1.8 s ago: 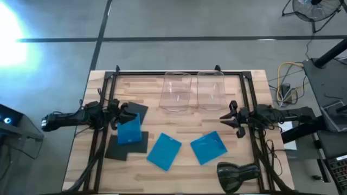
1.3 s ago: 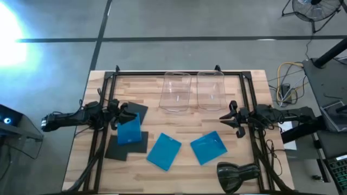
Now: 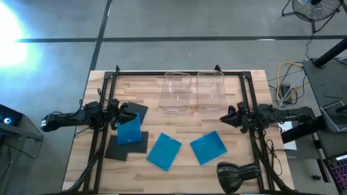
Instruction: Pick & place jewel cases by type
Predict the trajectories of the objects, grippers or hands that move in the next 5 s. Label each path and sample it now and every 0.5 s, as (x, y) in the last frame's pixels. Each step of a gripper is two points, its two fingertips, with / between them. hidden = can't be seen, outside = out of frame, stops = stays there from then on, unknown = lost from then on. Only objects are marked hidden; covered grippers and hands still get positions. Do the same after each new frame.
robot's left gripper: (137, 116)/(136, 117) (137, 116)/(136, 117) (135, 113)/(134, 113) (138, 112)/(137, 112) (137, 104)/(136, 104) (138, 117)/(138, 117) (133, 123)/(134, 123) (134, 124)/(135, 125) (142, 131)/(142, 133) (147, 140)/(146, 142) (149, 146)/(149, 148)
robot's right gripper: (221, 120)/(220, 119) (227, 99)/(226, 99) (229, 86)/(229, 86) (211, 83)/(211, 83) (199, 101)/(201, 100) (185, 120)/(188, 119) (183, 125)/(185, 124) (191, 134)/(194, 132) (191, 144)/(194, 142) (182, 156)/(185, 155) (181, 163)/(184, 162)

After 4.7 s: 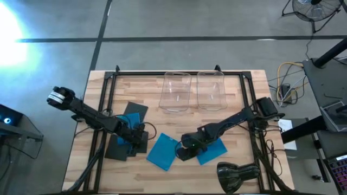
blue jewel case: (164, 152) (164, 152) (163, 152) (163, 152) (161, 148) (158, 145) (164, 136) (182, 119) (200, 101) (204, 98) (204, 98)
blue jewel case: (209, 147) (207, 148) (205, 148) (203, 149) (201, 147) (200, 144) (198, 143) (198, 143) (198, 143) (191, 143) (182, 144)
black square case: (137, 142) (137, 142) (137, 142) (137, 142) (133, 141) (129, 141) stops
robot's left gripper: (146, 144)/(145, 147) (151, 148)/(151, 150) (150, 155)/(150, 157) (144, 162)/(144, 164) (143, 162)/(143, 164) (145, 160)/(145, 162) (139, 136)/(139, 139) (139, 131)/(141, 133) (139, 131)/(141, 133) (151, 131)/(151, 133) (158, 142)/(158, 144)
robot's right gripper: (183, 161)/(186, 160) (175, 162)/(178, 161) (171, 151)/(176, 151) (171, 155)/(176, 154) (157, 150)/(161, 148) (160, 152)/(163, 150) (182, 117)/(183, 116) (212, 93)/(213, 93) (213, 98)/(219, 98) (214, 138)/(221, 136) (202, 146)/(207, 145)

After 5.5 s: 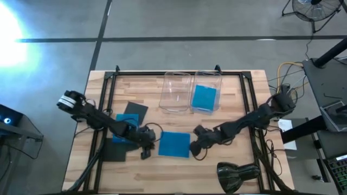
blue jewel case: (175, 144) (174, 147) (173, 153) (168, 151) (168, 156) (166, 155) (166, 137) (201, 89) (204, 96) stops
robot's left gripper: (155, 146)/(155, 148) (158, 164)/(158, 166) (160, 157)/(160, 159) (155, 154)/(155, 156) (152, 161)/(152, 163) (154, 160)/(154, 162) (145, 154)/(145, 156) (141, 142)/(141, 144) (139, 140)/(140, 142) (129, 134)/(130, 136) (126, 127)/(127, 129)
robot's right gripper: (188, 146)/(193, 143) (174, 134)/(178, 130) (180, 155)/(182, 150) (177, 153)/(182, 151) (167, 152)/(171, 149) (168, 159)/(172, 156) (172, 145)/(172, 145) (204, 93)/(204, 93) (208, 97)/(212, 98) (201, 107)/(206, 104) (172, 130)/(176, 126)

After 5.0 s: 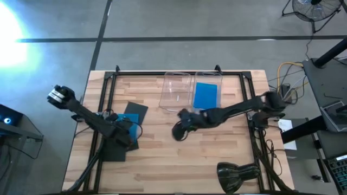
blue jewel case: (126, 128) (138, 134) (150, 141) (154, 140) (155, 138) (156, 136) (171, 121) (188, 103) (202, 92) (207, 93) (209, 95)
black square case: (135, 113) (142, 118) (149, 122) (151, 123) (151, 124) (152, 124) (153, 123) (155, 122) stops
black square case: (127, 140) (136, 145) (145, 151) (147, 151) (146, 151) (146, 151) (146, 148) (147, 144) stops
black square case: (114, 150) (128, 158) (142, 166) (144, 168) (144, 169) (143, 169) (141, 171) (138, 174) stops
robot's left gripper: (126, 127)/(127, 129) (151, 139)/(152, 141) (138, 136)/(139, 137) (140, 141)/(141, 143) (140, 131)/(141, 133) (146, 135)/(147, 137) (146, 135)/(147, 136) (146, 118)/(147, 119) (143, 116)/(144, 117) (142, 120)/(143, 121) (142, 115)/(143, 116)
robot's right gripper: (172, 130)/(176, 126) (172, 143)/(177, 139) (166, 144)/(172, 143) (153, 136)/(158, 135) (168, 126)/(170, 125) (165, 134)/(171, 131) (154, 140)/(158, 138) (170, 116)/(170, 116) (208, 95)/(212, 95) (220, 87)/(227, 88) (180, 127)/(185, 126)

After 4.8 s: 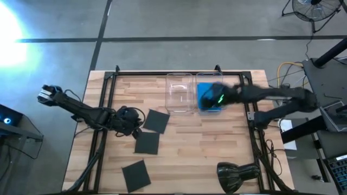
black square case: (156, 121) (156, 121) (158, 121) (150, 126) (144, 129) (144, 129) (145, 131) (146, 132) (153, 128) (155, 124) (157, 125)
black square case: (147, 142) (147, 142) (147, 142) (147, 149) (146, 154) (146, 154) (148, 157) (149, 160) (152, 164) stops
black square case: (136, 176) (136, 176) (136, 176) (135, 182) (134, 186) (134, 186) (134, 188) (133, 189) stops
robot's left gripper: (141, 119)/(142, 121) (142, 117)/(143, 118) (147, 119)/(148, 119) (150, 126)/(151, 127) (148, 123)/(148, 124) (140, 115)/(142, 116) (138, 119)/(139, 120) (140, 125)/(141, 126) (146, 117)/(147, 119) (142, 119)/(143, 120) (143, 124)/(144, 126)
robot's right gripper: (199, 105)/(204, 104) (168, 137)/(173, 138) (164, 127)/(169, 128) (163, 127)/(168, 127) (167, 135)/(172, 133) (156, 138)/(160, 137) (148, 144)/(152, 143) (146, 133)/(151, 131) (150, 123)/(156, 120) (159, 130)/(165, 127) (164, 129)/(171, 129)

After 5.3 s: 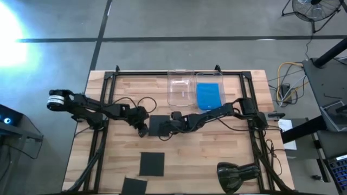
black square case: (159, 125) (160, 127) (156, 127) (159, 129) (162, 131) (161, 130) (156, 129) (154, 128) (158, 124) (169, 104) (179, 92)
robot's left gripper: (148, 128)/(149, 130) (149, 132)/(149, 134) (146, 132)/(147, 134) (147, 132)/(148, 134) (147, 132)/(148, 134) (150, 135)/(150, 137) (147, 136)/(147, 137) (150, 135)/(151, 137) (148, 134)/(149, 136) (140, 133)/(141, 134) (143, 133)/(144, 134)
robot's right gripper: (165, 128)/(171, 128) (163, 132)/(169, 131) (155, 130)/(160, 128) (146, 130)/(150, 127) (168, 129)/(174, 126) (168, 136)/(175, 134) (161, 134)/(167, 132) (153, 134)/(159, 132) (162, 134)/(162, 134) (179, 91)/(179, 91) (181, 97)/(184, 97)

